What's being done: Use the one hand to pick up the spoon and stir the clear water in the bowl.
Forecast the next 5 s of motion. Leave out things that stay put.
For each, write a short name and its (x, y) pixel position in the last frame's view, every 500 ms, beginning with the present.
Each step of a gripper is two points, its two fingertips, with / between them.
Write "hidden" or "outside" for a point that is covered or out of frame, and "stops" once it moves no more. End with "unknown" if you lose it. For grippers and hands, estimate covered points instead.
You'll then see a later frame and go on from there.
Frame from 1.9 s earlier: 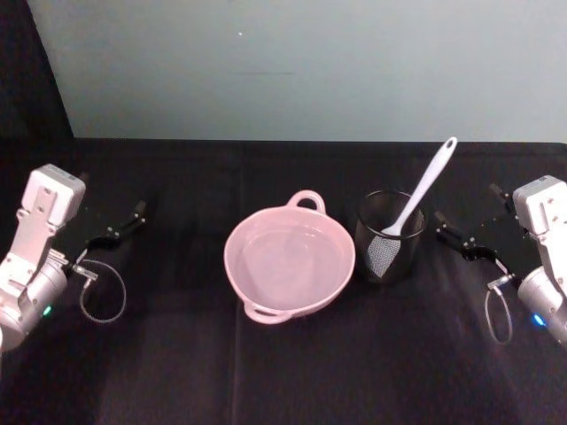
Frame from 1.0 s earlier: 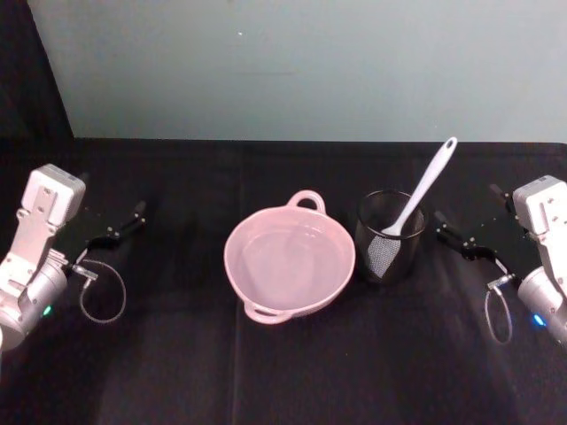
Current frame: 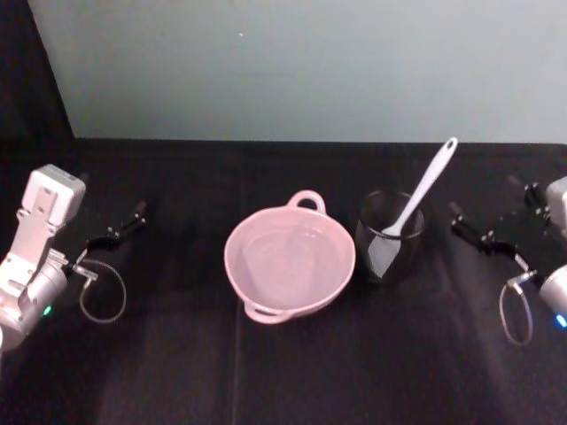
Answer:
white spatula spoon: (409, 211) (409, 211) (409, 211) (409, 211) (409, 211) (409, 211) (409, 211) (408, 204) (416, 175) (424, 145) (403, 131)
robot's right gripper: (453, 208)/(508, 181) (455, 188)/(506, 175) (438, 168)/(472, 175) (418, 157)/(451, 167) (411, 151)/(445, 161) (412, 150)/(445, 160) (417, 152)/(439, 158) (426, 155)/(433, 157) (425, 147)/(430, 147) (443, 103)/(449, 101) (416, 51)/(423, 47)

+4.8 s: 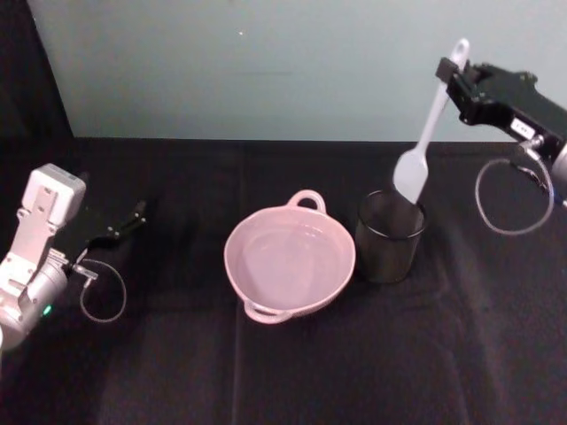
white spatula spoon: (429, 127) (364, 137) (310, 155) (296, 205) (273, 225) (264, 217) (287, 197) (295, 212) (276, 226) (277, 203) (302, 191)
robot's right gripper: (439, 65)/(446, 62) (365, 47)/(372, 43) (305, 103)/(311, 98) (289, 163)/(295, 157) (263, 198)/(268, 192) (250, 175)/(256, 170) (279, 148)/(285, 144) (294, 175)/(300, 170) (265, 188)/(271, 183) (262, 152)/(268, 148) (300, 140)/(306, 135)

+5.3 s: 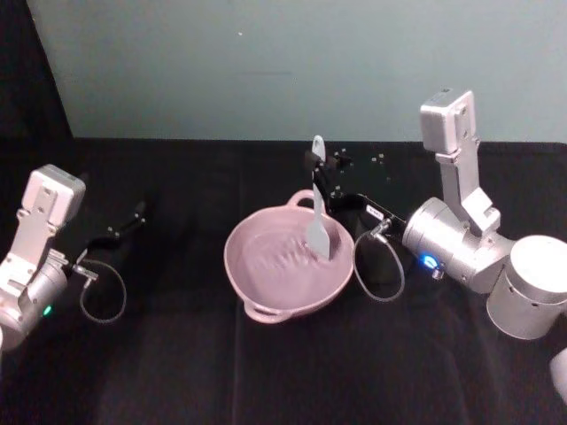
white spatula spoon: (318, 202) (285, 234) (256, 222) (281, 182) (316, 196) (286, 237) (267, 211) (281, 188) (293, 200) (288, 233) (300, 229)
robot's right gripper: (308, 158)/(314, 154) (275, 186)/(281, 181) (247, 175)/(253, 171) (273, 136)/(279, 132) (307, 150)/(313, 146) (279, 189)/(285, 184) (249, 173)/(255, 168) (274, 133)/(280, 129) (310, 151)/(316, 147) (287, 188)/(293, 184) (274, 162)/(280, 159)

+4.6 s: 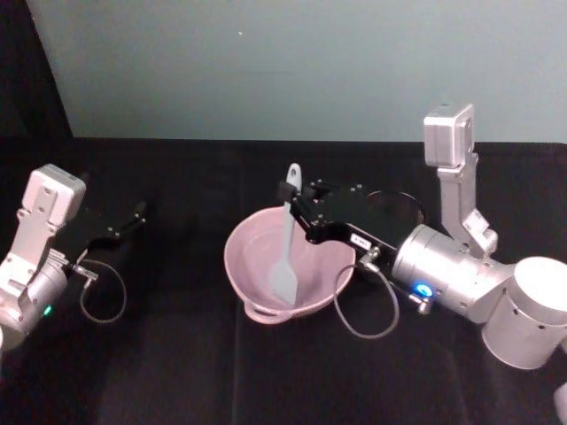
white spatula spoon: (287, 240) (303, 226) (320, 213) (299, 233) (271, 227) (289, 202) (296, 197) (283, 200) (270, 203) (262, 209) (257, 217)
robot's right gripper: (281, 189)/(287, 185) (280, 154)/(287, 151) (323, 141)/(329, 138) (292, 197)/(298, 193) (254, 181)/(260, 177) (281, 149)/(288, 146) (302, 169)/(309, 164) (258, 202)/(263, 197) (238, 171)/(244, 167) (273, 144)/(280, 140) (286, 173)/(292, 169)

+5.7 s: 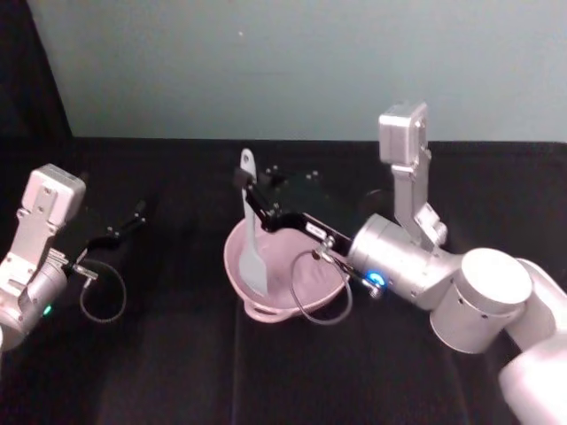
white spatula spoon: (251, 228) (278, 201) (296, 183) (277, 201) (258, 220) (274, 200) (305, 197) (340, 188) (377, 164) (414, 140) (427, 158)
robot's right gripper: (237, 176)/(243, 171) (261, 139)/(267, 135) (297, 132)/(303, 128) (287, 166)/(293, 161) (241, 179)/(247, 175) (258, 144)/(265, 140) (302, 141)/(309, 138) (317, 150)/(323, 147) (367, 101)/(373, 100) (447, 68)/(453, 70) (460, 97)/(465, 100)

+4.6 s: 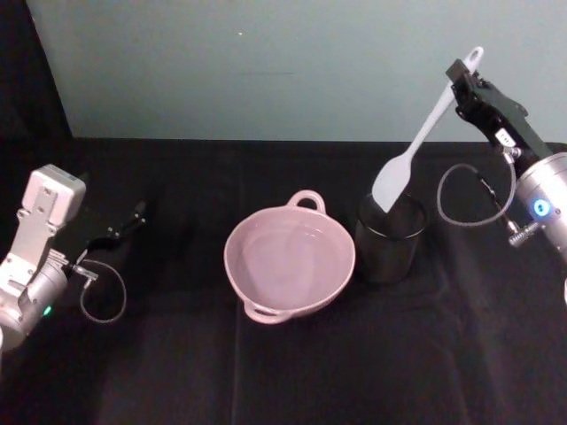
white spatula spoon: (422, 135) (425, 163) (412, 185) (405, 200) (401, 207) (401, 209) (405, 211) stops
robot's right gripper: (455, 69)/(460, 71) (457, 103)/(462, 106) (440, 129)/(446, 131) (433, 142)/(438, 144) (426, 151)/(432, 153) (423, 152)/(429, 154) (414, 148)/(437, 155) (406, 145)/(446, 158) (412, 148)/(458, 154) (450, 176)/(508, 167) (473, 220)/(534, 204)

